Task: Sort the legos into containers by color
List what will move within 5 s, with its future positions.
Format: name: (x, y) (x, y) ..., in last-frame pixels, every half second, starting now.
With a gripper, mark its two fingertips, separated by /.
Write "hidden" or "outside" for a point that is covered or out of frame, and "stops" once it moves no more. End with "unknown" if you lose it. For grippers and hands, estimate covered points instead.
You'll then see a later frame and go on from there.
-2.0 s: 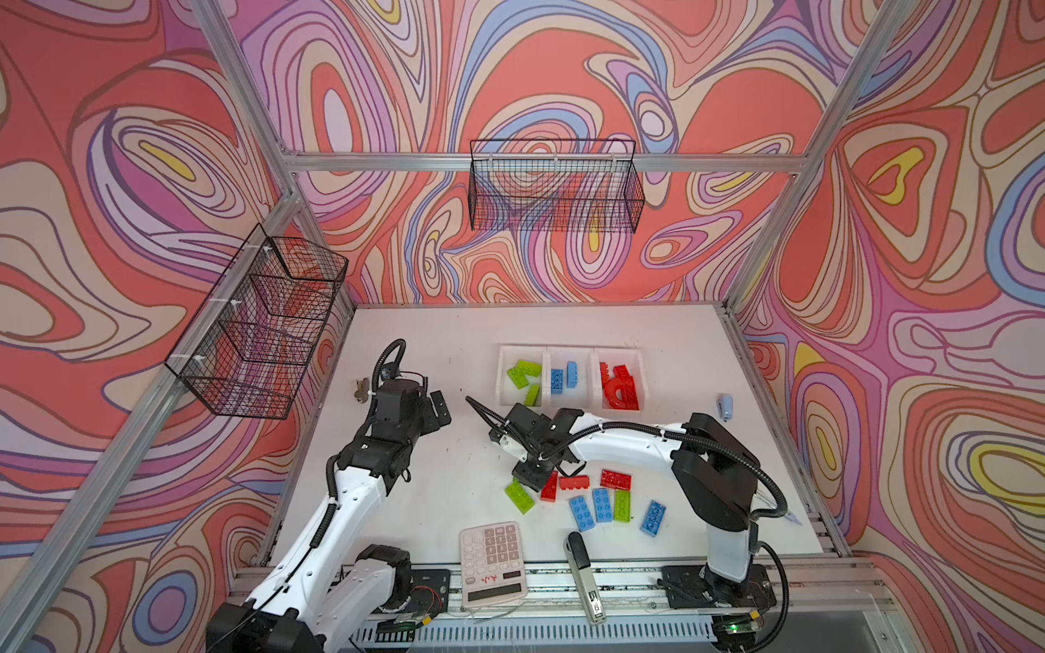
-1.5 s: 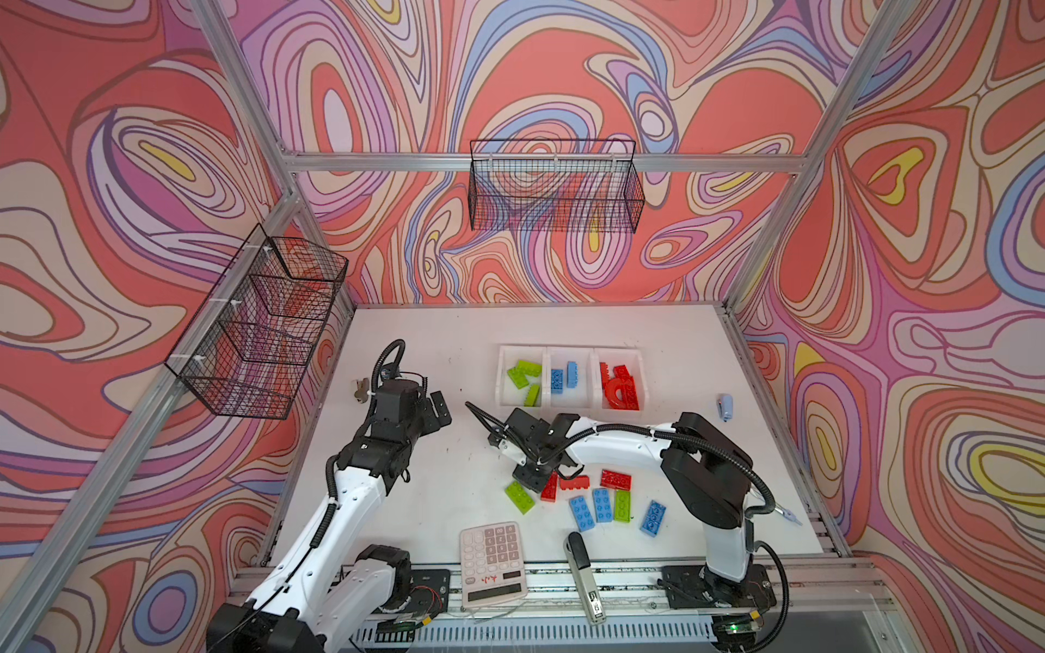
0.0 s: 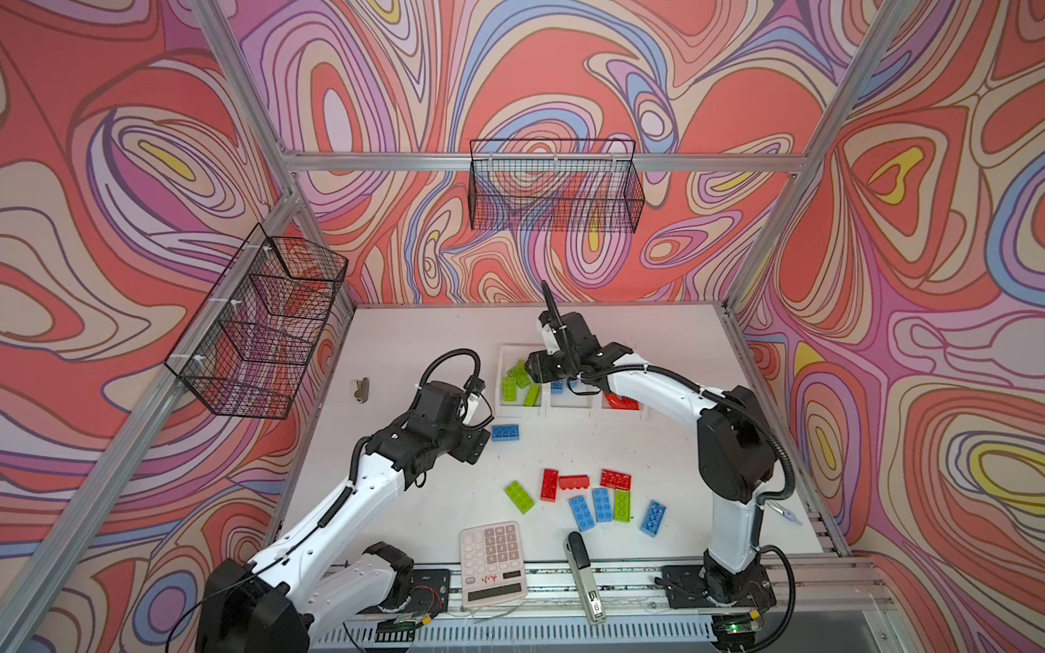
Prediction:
blue lego brick: (505, 433) (505, 433) hidden hidden hidden (550, 356) (570, 395) stops
robot's left gripper: (453, 416)/(485, 436) (487, 422)/(509, 452) (497, 416)/(514, 445) (499, 421)/(511, 443) (506, 425)/(512, 435) (544, 361)/(552, 369) (566, 347)/(586, 364) (506, 338)/(533, 350) (466, 372)/(495, 377) stops
robot's right gripper: (526, 366)/(546, 362) (570, 358)/(591, 358) (578, 363)/(598, 363) (580, 361)/(600, 361) (587, 361)/(606, 362) (598, 359)/(617, 361) (602, 393)/(623, 393) (573, 456)/(591, 446) (570, 493)/(586, 472) (568, 490)/(582, 468) (565, 475)/(570, 469)

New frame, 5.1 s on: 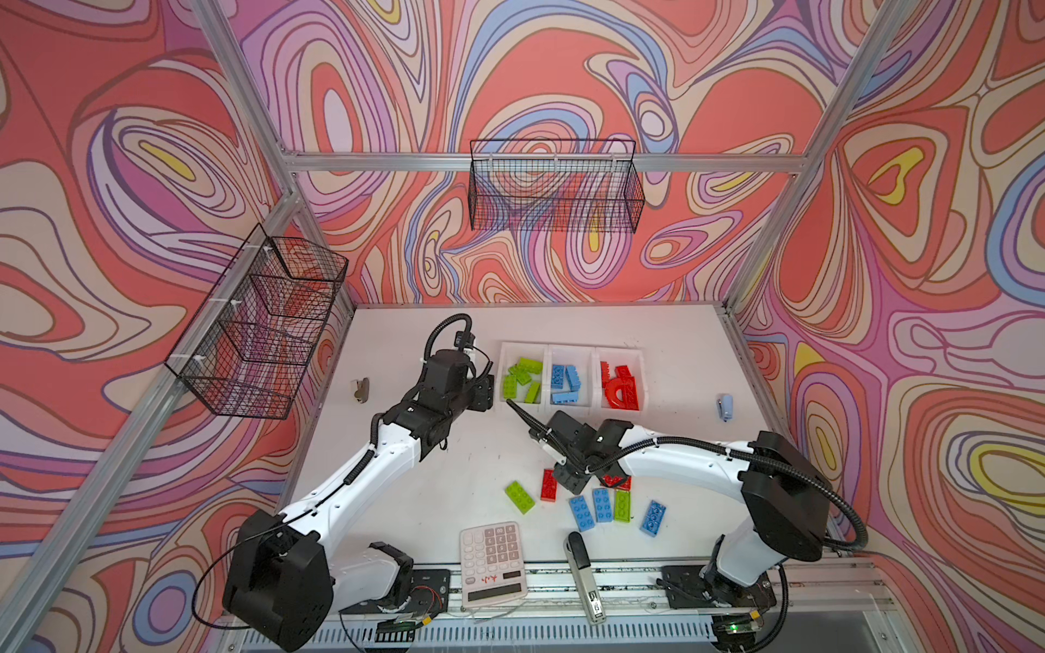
green lego brick: (519, 496) (519, 496) (519, 496) (519, 496) (519, 496) (519, 496) (519, 496) (520, 493) (521, 487) (509, 395) (515, 381)
robot's left gripper: (466, 375)/(493, 379) (460, 382)/(487, 384) (474, 421)/(500, 421) (488, 457)/(517, 451) (492, 467)/(522, 454) (489, 482)/(518, 464) (494, 502)/(522, 483) (506, 503)/(526, 490) (513, 488)/(524, 481) (497, 390)/(509, 386) (501, 368)/(518, 366)
robot's right gripper: (565, 473)/(570, 466) (612, 394)/(619, 392) (612, 368)/(628, 370) (620, 357)/(637, 360) (624, 366)/(641, 370) (625, 365)/(641, 371) (624, 374)/(640, 380) (626, 381)/(641, 386) (628, 387)/(642, 393) (625, 391)/(640, 397) (632, 416)/(650, 423)

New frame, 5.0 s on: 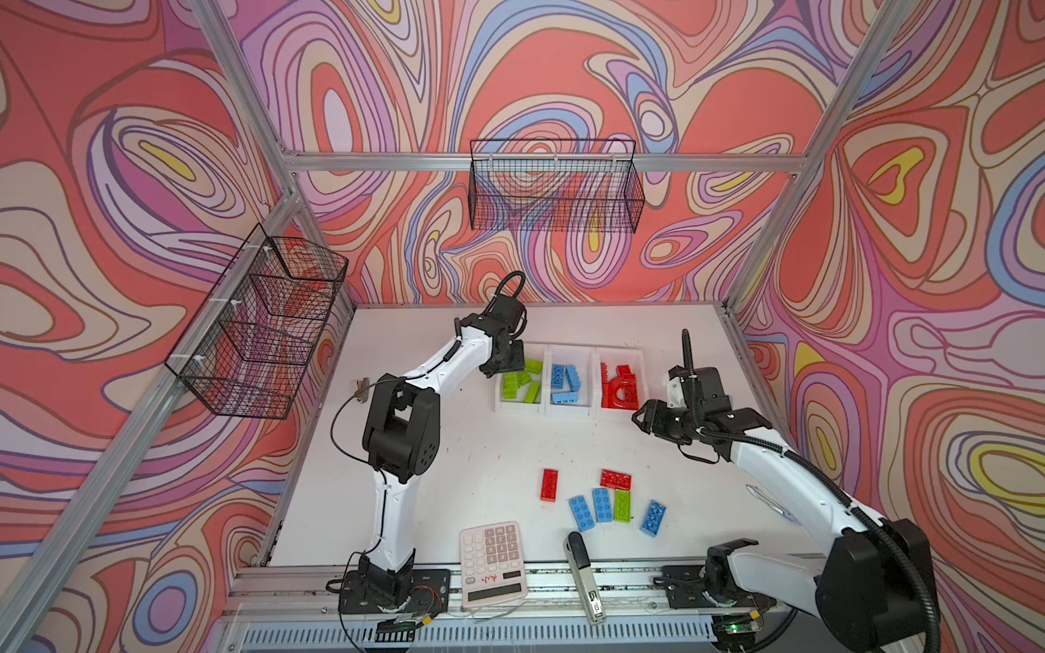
blue lego brick: (603, 504) (603, 504) (603, 504) (603, 505) (606, 506) hidden (575, 377) stops
robot's left gripper: (501, 367)/(520, 365) (491, 356)/(520, 352) (471, 381)/(500, 377) (469, 377)/(497, 374) (469, 378)/(497, 375) (471, 379)/(499, 377) (470, 398)/(499, 398) (509, 432)/(541, 439) (534, 467)/(565, 474) (536, 484)/(561, 490) (552, 476)/(563, 478)
robot's right gripper: (633, 418)/(651, 425) (612, 458)/(632, 458) (595, 495)/(615, 492) (593, 502)/(610, 500) (600, 496)/(611, 495) (589, 404)/(601, 405) (567, 367)/(581, 368) (583, 363)/(603, 365) (625, 370)/(645, 376) (628, 373)/(647, 378) (632, 379)/(652, 385)

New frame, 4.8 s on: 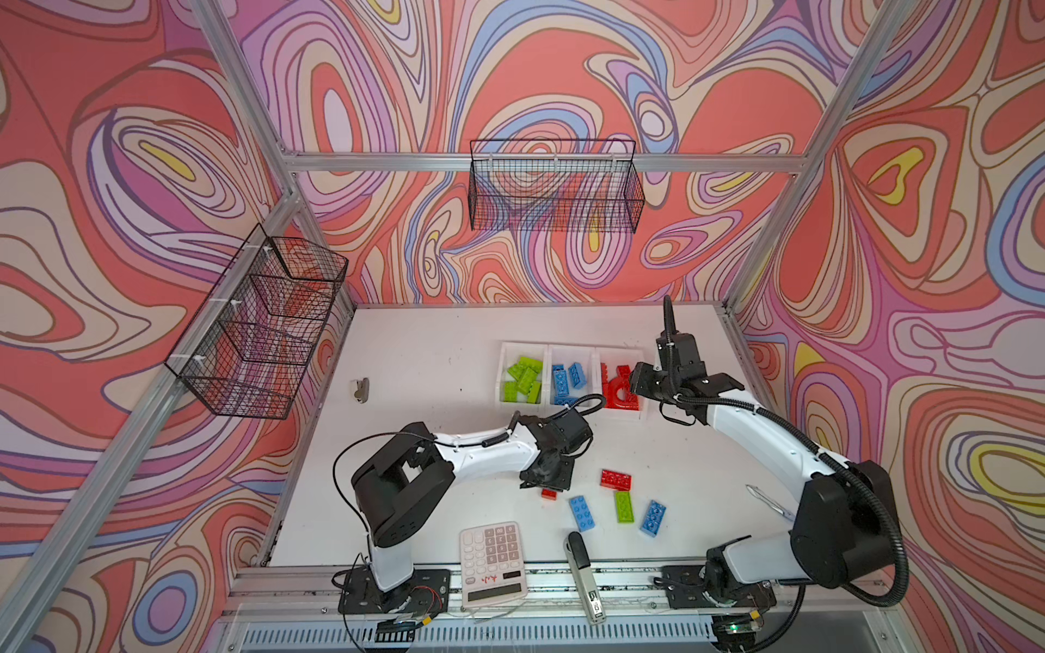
red lego brick: (550, 483) (570, 455) (601, 405) (616, 390) stops
green lego brick: (624, 508) (624, 508) (624, 508) (624, 508) (624, 508) (624, 508) (624, 508) (624, 508) hidden (529, 375) (518, 374)
robot's left gripper: (548, 481)/(559, 483) (568, 450)/(579, 453) (610, 383)/(622, 385) (610, 366)/(633, 372) (568, 333)/(606, 342) (498, 357)/(537, 361) (474, 370)/(514, 370) (455, 376)/(496, 374) (452, 379)/(494, 377) (441, 394)/(484, 391) (434, 417)/(473, 411)
robot's right gripper: (630, 377)/(649, 383) (643, 382)/(662, 388) (656, 390)/(675, 398) (654, 420)/(675, 428) (629, 449)/(651, 455) (616, 484)/(641, 486) (614, 504)/(638, 505) (616, 503)/(628, 504) (576, 444)/(588, 443) (530, 373)/(540, 373) (510, 359)/(529, 359)

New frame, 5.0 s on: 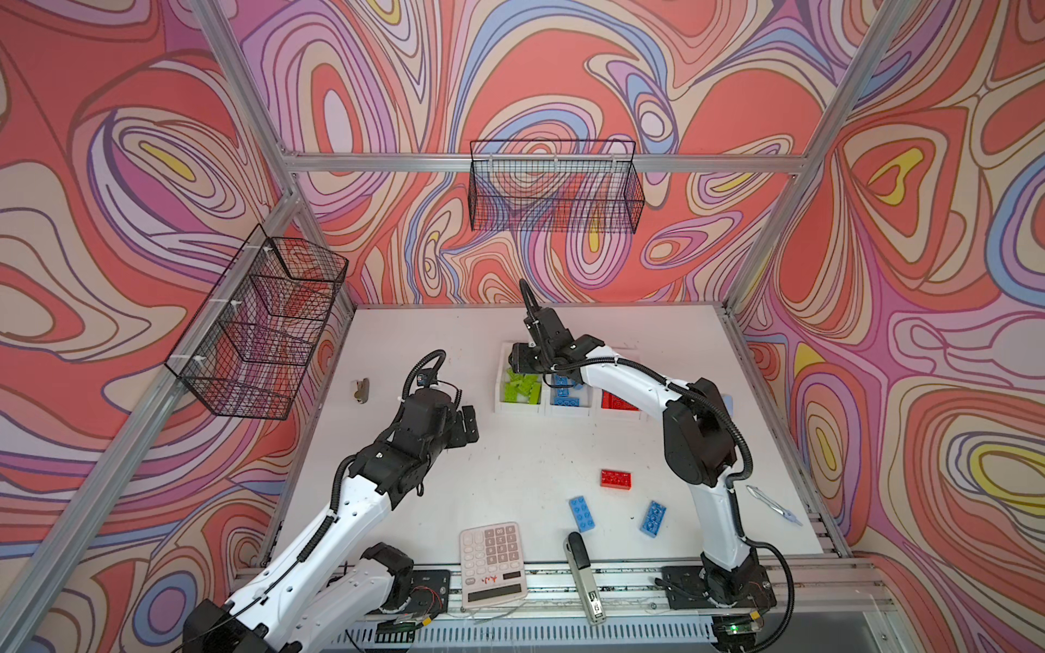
blue lego brick: (581, 513) (581, 513) (581, 513) (581, 513) (581, 513) (585, 513) (573, 488) (568, 475) (572, 434) (571, 400) (567, 387)
robot's left gripper: (434, 417)/(473, 411) (470, 436)/(505, 436) (542, 463)/(581, 470) (560, 500)/(597, 508) (566, 511)/(596, 519) (579, 508)/(595, 513) (569, 483)/(581, 486) (559, 468)/(580, 475) (561, 465)/(573, 470) (571, 370)/(583, 373) (557, 365)/(588, 372)
robot's right gripper: (510, 359)/(529, 359) (559, 359)/(579, 362) (627, 379)/(646, 386) (646, 386)/(663, 395) (649, 382)/(665, 391) (654, 384)/(670, 393) (658, 383)/(674, 392) (660, 383)/(676, 392) (661, 398)/(677, 407) (642, 425)/(661, 432) (616, 455)/(643, 458)

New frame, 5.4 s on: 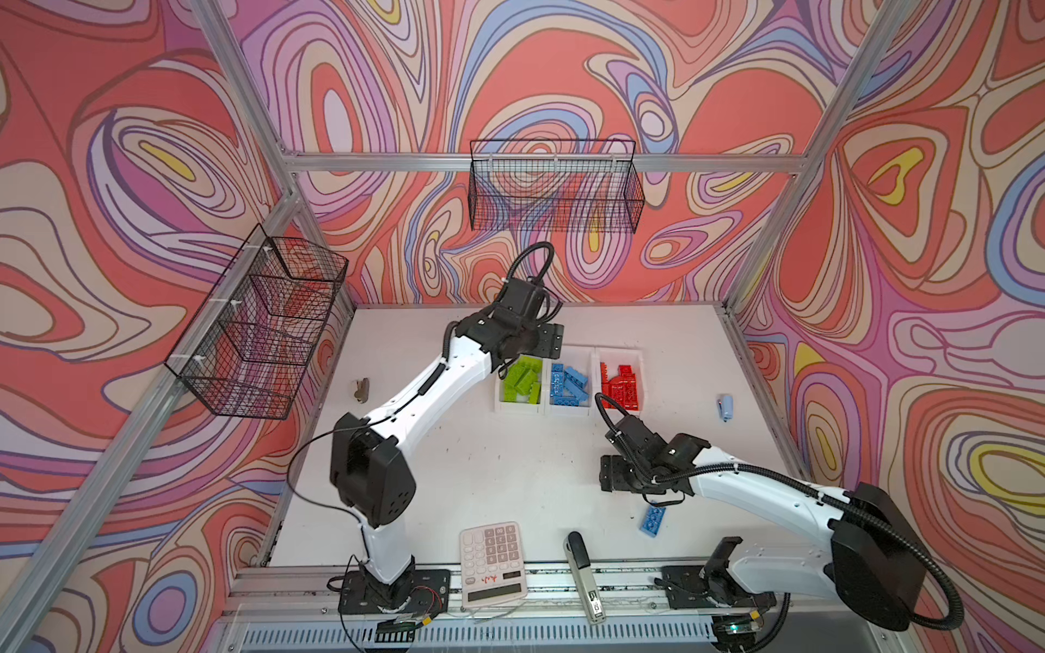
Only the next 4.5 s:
blue lego brick: (653, 518) (653, 518) (653, 518) (653, 518) (653, 518) (653, 518) (653, 518) hidden hidden (567, 382)
robot's left gripper: (525, 334)/(560, 340) (485, 376)/(520, 379) (476, 383)/(511, 385) (474, 395)/(508, 398) (537, 431)/(571, 448) (634, 476)/(666, 505) (639, 501)/(668, 529) (637, 509)/(647, 521) (614, 443)/(625, 451) (559, 357)/(570, 360)
robot's right gripper: (601, 478)/(636, 480) (598, 476)/(629, 479) (599, 452)/(625, 456) (616, 365)/(640, 373) (614, 358)/(645, 368) (697, 352)/(727, 371) (703, 346)/(729, 367) (705, 349)/(728, 370) (695, 376)/(718, 395) (689, 391)/(709, 408)

